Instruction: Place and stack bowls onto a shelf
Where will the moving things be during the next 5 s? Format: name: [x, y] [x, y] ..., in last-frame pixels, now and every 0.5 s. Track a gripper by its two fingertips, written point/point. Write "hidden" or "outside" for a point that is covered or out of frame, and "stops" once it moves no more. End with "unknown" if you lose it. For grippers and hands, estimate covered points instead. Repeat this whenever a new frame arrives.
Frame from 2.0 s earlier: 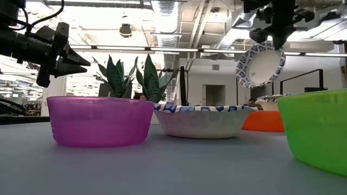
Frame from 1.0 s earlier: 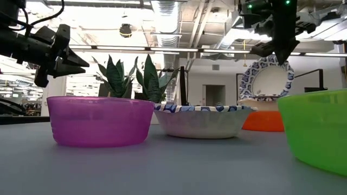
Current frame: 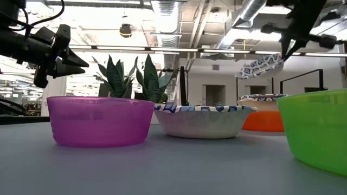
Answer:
blue-patterned paper bowl: [261, 67] [259, 79] [261, 91] [267, 91] [267, 96] [267, 101] stops
blue-patterned paper bowl: [204, 121] [204, 121] [204, 121] [204, 121] [204, 121] [204, 121] [204, 121] [203, 119] [200, 113] [202, 88] [222, 55]
robot's right gripper: [282, 61]/[283, 61] [280, 71]/[280, 72] [280, 80]/[283, 81] [277, 79]/[287, 83] [270, 66]/[286, 75] [239, 68]/[258, 82] [232, 94]/[253, 109] [238, 119]/[261, 133] [244, 121]/[247, 123] [227, 91]/[227, 91] [257, 54]/[257, 54]

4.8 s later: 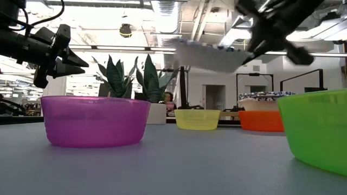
blue-patterned paper bowl: [210, 56] [241, 55] [261, 68] [267, 76] [271, 83] [274, 88] [274, 88] [274, 88] [273, 89] [270, 91] [270, 91]
robot's right gripper: [240, 64]/[240, 64] [266, 56]/[266, 56] [285, 70]/[286, 71] [292, 74]/[293, 75] [288, 74]/[295, 76] [279, 68]/[293, 73] [281, 65]/[292, 70] [291, 67]/[295, 68] [292, 75]/[296, 76] [289, 78]/[293, 79] [282, 72]/[285, 73]

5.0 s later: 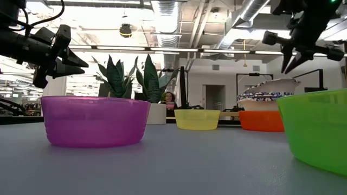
blue-patterned paper bowl: [270, 91] [266, 97] stops
yellow plastic bowl: [197, 119] [197, 119] [197, 119] [197, 119] [197, 119] [197, 119] [197, 119] [197, 119] [196, 118] [199, 114] [202, 108]
robot's right gripper: [282, 72]/[285, 73] [285, 84]/[286, 84] [249, 67]/[249, 67] [236, 93]/[236, 93] [246, 96]/[247, 96] [240, 90]/[241, 90] [217, 77]/[219, 78] [210, 107]/[221, 109] [215, 115]/[216, 115] [214, 90]/[214, 90] [227, 81]/[227, 81]

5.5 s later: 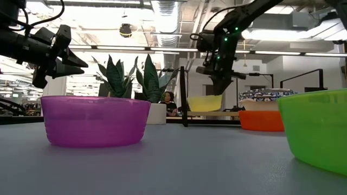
orange plastic bowl: [264, 121] [264, 121] [264, 121] [264, 121] [264, 121] [267, 112] [239, 84] [215, 68] [207, 78] [206, 87] [206, 90]
robot's right gripper: [217, 98]/[217, 98] [214, 97]/[219, 97] [225, 60]/[231, 63] [259, 94]/[263, 95] [265, 118]/[269, 117] [268, 118]/[268, 118] [219, 60]/[219, 60] [211, 62]/[211, 62] [206, 78]/[206, 78] [205, 90]/[205, 90] [206, 90]/[206, 90]

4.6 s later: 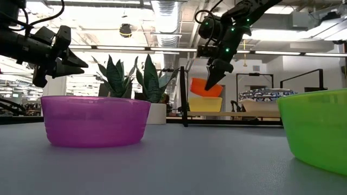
orange plastic bowl: [206, 88] [206, 90] [207, 93] [206, 96] [206, 102] stops
green plastic bowl: [325, 132] [325, 132] [325, 132] [325, 132] [325, 132] [325, 132] [325, 132] [325, 132] [331, 129] [308, 95] [242, 54]
robot's right gripper: [206, 90]/[206, 90] [206, 90]/[206, 90] [202, 81]/[202, 81] [203, 78]/[204, 77] [208, 88]/[208, 87] [205, 59]/[206, 62] [289, 41]/[281, 52] [333, 62]/[311, 78] outside/[332, 137] [313, 101]/[312, 101] [233, 64]/[233, 64]

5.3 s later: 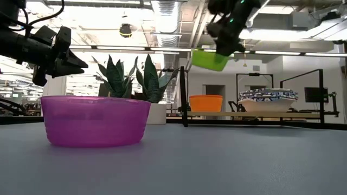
green plastic bowl: [210, 60] [204, 80] [208, 96] [208, 98] stops
purple plastic bowl: [95, 121] [95, 121] [95, 121] [95, 121] [95, 121] [95, 121] [95, 121] [104, 102] [127, 52] [158, 26] [185, 31]
robot's left gripper: [85, 71]/[88, 67] [85, 71]/[88, 67] [85, 71]/[88, 67] [85, 71]/[88, 67] [86, 71]/[89, 67] [88, 70]/[90, 66] [90, 70]/[92, 65] [92, 75]/[94, 70] stops
robot's right gripper: [216, 65]/[216, 65] [209, 86]/[209, 86] [214, 98]/[214, 98] [210, 96]/[214, 98] [194, 65]/[199, 69] [158, 34]/[163, 42] [117, 52]/[125, 62] [118, 109]/[129, 114] [131, 105]/[131, 105] [166, 26]/[166, 27] [205, 45]/[206, 45]

